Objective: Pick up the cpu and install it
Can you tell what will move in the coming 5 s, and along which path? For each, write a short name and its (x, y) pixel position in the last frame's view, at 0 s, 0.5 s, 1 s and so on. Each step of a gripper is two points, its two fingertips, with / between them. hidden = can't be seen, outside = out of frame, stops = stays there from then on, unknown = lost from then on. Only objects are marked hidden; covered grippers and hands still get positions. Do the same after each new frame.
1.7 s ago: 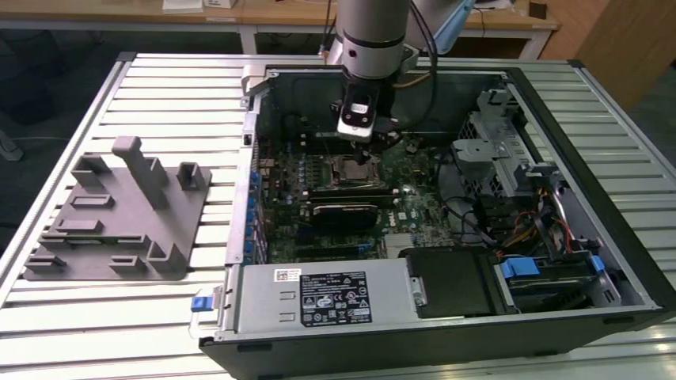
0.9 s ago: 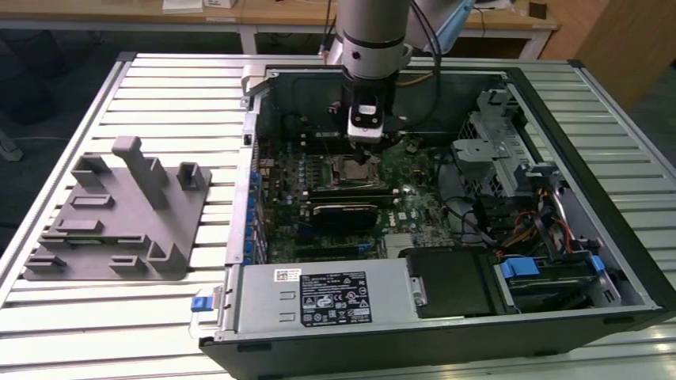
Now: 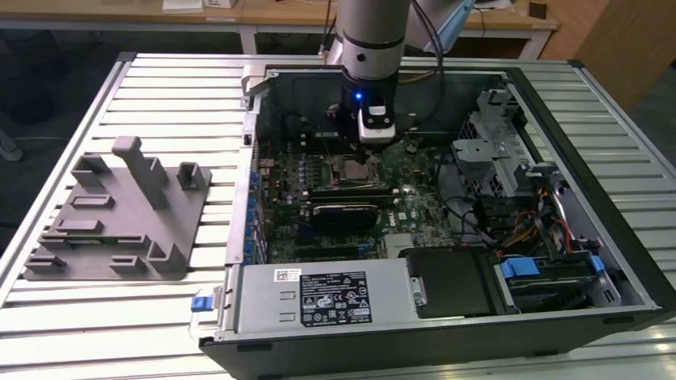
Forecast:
gripper: (361, 160)/(361, 160) (361, 160)/(361, 160) (361, 160)/(361, 160) (361, 160)/(360, 160) (361, 160)/(360, 160) (360, 160)/(360, 160) (360, 162)/(360, 162) (358, 164)/(358, 164) (352, 165)/(351, 165) (347, 166)/(347, 166) (344, 167)/(343, 167)

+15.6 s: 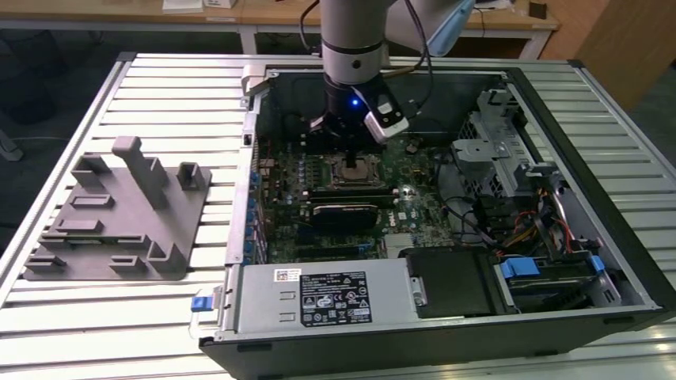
gripper: (350, 164)/(350, 164) (355, 164)/(355, 164) (355, 163)/(355, 163) (356, 160)/(355, 160) (356, 158)/(356, 158) (356, 158)/(356, 158) (356, 158)/(355, 158) (354, 158)/(353, 158) (349, 158)/(348, 158) (344, 158)/(343, 158) (337, 158)/(337, 158)

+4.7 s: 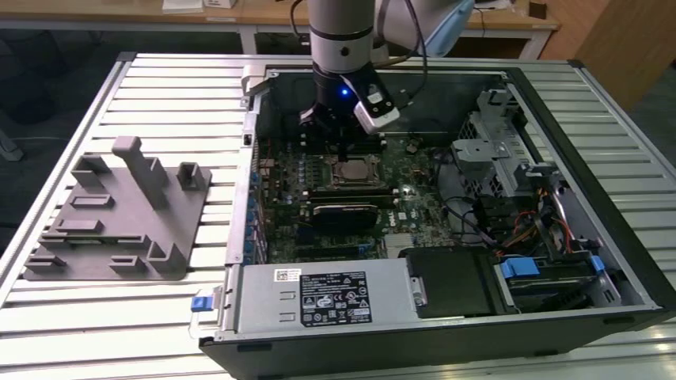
gripper: (341, 158)/(341, 158) (335, 158)/(334, 158) (328, 158)/(328, 158) (322, 158)/(322, 158) (317, 158)/(317, 158) (314, 154)/(314, 154) (312, 148)/(312, 148) (311, 141)/(310, 141) stops

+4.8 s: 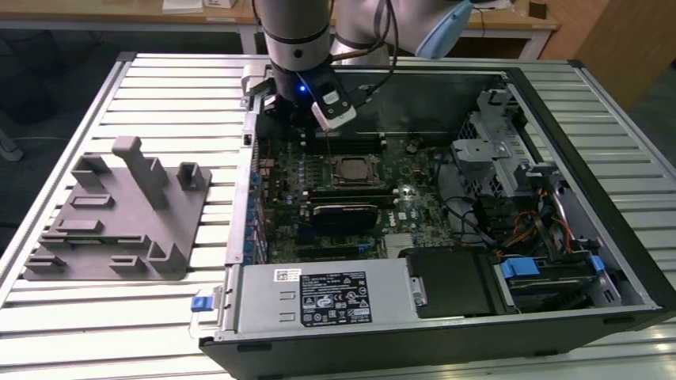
metal CPU socket lever: (328, 147) (333, 143) (340, 144) (350, 148) stops
gripper: (311, 137)/(310, 137) (314, 137)/(314, 137) (324, 137)/(324, 137) (335, 137)/(335, 137) (340, 137)/(340, 137) (340, 137)/(340, 137) (341, 139)/(341, 139) (342, 141)/(342, 141) (344, 143)/(343, 143) (346, 144)/(346, 144) (351, 144)/(351, 144)

